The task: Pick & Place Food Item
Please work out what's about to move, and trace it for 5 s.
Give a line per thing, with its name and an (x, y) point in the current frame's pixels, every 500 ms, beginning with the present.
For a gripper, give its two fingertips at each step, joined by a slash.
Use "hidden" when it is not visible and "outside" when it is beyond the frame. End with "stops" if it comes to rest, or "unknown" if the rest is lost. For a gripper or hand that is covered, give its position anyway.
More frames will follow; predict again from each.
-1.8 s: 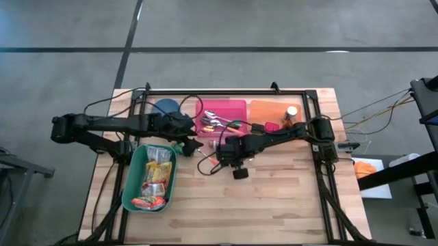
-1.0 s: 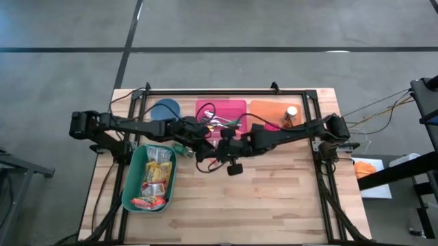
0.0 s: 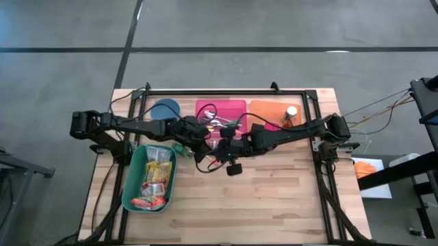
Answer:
blue-handled fork: hidden hidden hidden (211, 111) (211, 106) (211, 104) (215, 105) (220, 106) stops
robot's left gripper: (214, 154)/(214, 155) (215, 151)/(215, 152) (214, 142)/(215, 142) (206, 120)/(206, 120) (201, 111)/(201, 112) (203, 111)/(203, 112) (208, 115)/(208, 115) (216, 113)/(216, 114) (216, 113)/(216, 114) (216, 113)/(217, 116) (214, 121)/(216, 130)
robot's right gripper: (219, 152)/(219, 150) (216, 149)/(216, 148) (209, 133)/(211, 125) (214, 115)/(219, 107) (223, 120)/(228, 111) (226, 124)/(231, 116) (229, 119)/(232, 111) (220, 115)/(223, 106) (218, 111)/(221, 103) (215, 110)/(215, 109) (213, 110)/(213, 109)

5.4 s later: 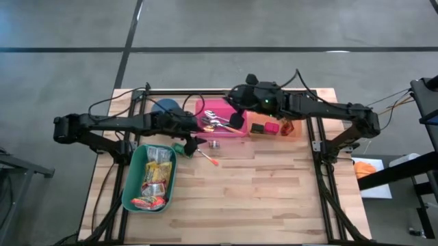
blue-handled fork: hidden hidden hidden hidden hidden (217, 120) (217, 126) (218, 129) stops
robot's right gripper: (223, 98)/(223, 97) (225, 98)/(225, 97) (227, 99)/(228, 98) (226, 103)/(226, 102) (223, 103)/(223, 102) (225, 116)/(224, 115) (225, 123)/(224, 122) (226, 125)/(225, 124) (226, 127)/(226, 127) stops

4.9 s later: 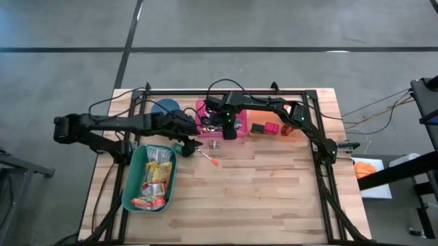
green-capped spice bottle: (182, 150) (182, 150) (182, 150) (182, 150) hidden hidden hidden hidden hidden hidden (213, 138)
robot's left gripper: (200, 134)/(202, 144) (201, 133)/(204, 143) (201, 133)/(204, 142) (191, 135)/(194, 145) (192, 141)/(191, 153) (191, 148)/(188, 159) (192, 150)/(188, 161) (191, 153)/(187, 160) (192, 153)/(188, 160) (203, 153)/(201, 161) (217, 137)/(218, 147)
robot's right gripper: (226, 130)/(226, 126) (230, 131)/(230, 124) (226, 126)/(227, 118) (233, 121)/(235, 113) (243, 126)/(246, 118) (244, 127)/(247, 120) (244, 130)/(247, 122) (244, 130)/(247, 122) (244, 130)/(247, 123) (244, 132)/(246, 124) (237, 134)/(238, 125)

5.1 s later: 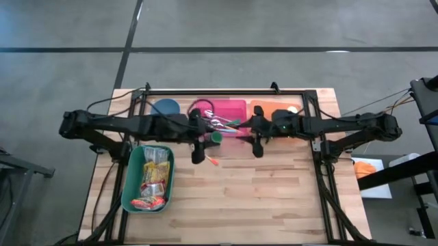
green-capped spice bottle: (213, 138) (221, 128) (221, 128) (220, 128) (220, 128) (220, 128) (221, 127) (221, 127) (222, 127) (221, 129) (222, 133)
robot's left gripper: (218, 133)/(219, 143) (225, 123)/(226, 133) (225, 121)/(227, 132) (225, 122)/(226, 133) (224, 122)/(225, 133) (224, 121)/(226, 132) (225, 120)/(226, 131) (225, 119)/(226, 131) (226, 121)/(226, 133) (226, 123)/(225, 142) (226, 128)/(225, 146)
robot's right gripper: (235, 136)/(236, 127) (231, 140)/(231, 129) (222, 139)/(223, 128) (226, 135)/(227, 124) (227, 135)/(228, 124) (229, 149)/(227, 130) (225, 146)/(225, 125) (219, 146)/(219, 124) (213, 138)/(215, 125) (214, 137)/(215, 127) (214, 140)/(214, 129)

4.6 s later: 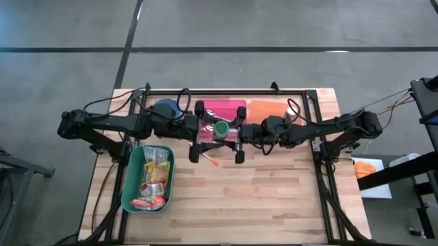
robot's left gripper: (226, 125)/(224, 146) (226, 129)/(225, 144) (226, 134)/(225, 145) (213, 131)/(214, 141) (216, 135)/(217, 144) (216, 136)/(217, 146) (216, 136)/(217, 146) (212, 130)/(215, 149) (202, 132)/(205, 145) (192, 128)/(195, 137) (190, 127)/(193, 134)
robot's right gripper: (214, 137)/(215, 127) (214, 142)/(214, 131) (215, 149)/(214, 132) (223, 144)/(223, 123) (220, 144)/(219, 123) (218, 145)/(217, 126) (218, 142)/(217, 131) (224, 136)/(224, 125) (254, 111)/(258, 102) (263, 99)/(268, 93) (260, 106)/(265, 101)

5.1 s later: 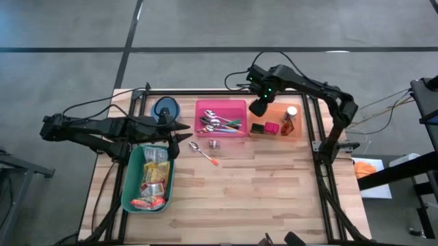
robot's left gripper: (190, 127)/(193, 134) (190, 127)/(193, 134) (190, 127)/(193, 134) (190, 127)/(193, 134) (191, 128)/(193, 135) (195, 127)/(197, 133) (205, 132)/(208, 138) (205, 135)/(207, 142) (201, 143)/(200, 149) (200, 149)/(198, 154) (203, 151)/(200, 156)
robot's right gripper: (260, 108)/(264, 102) (256, 112)/(261, 107) (257, 115)/(261, 110) (255, 116)/(262, 107) (258, 112)/(267, 101) (258, 117)/(266, 104) (250, 133)/(257, 120) (242, 134)/(248, 120) (243, 136)/(248, 122) stops

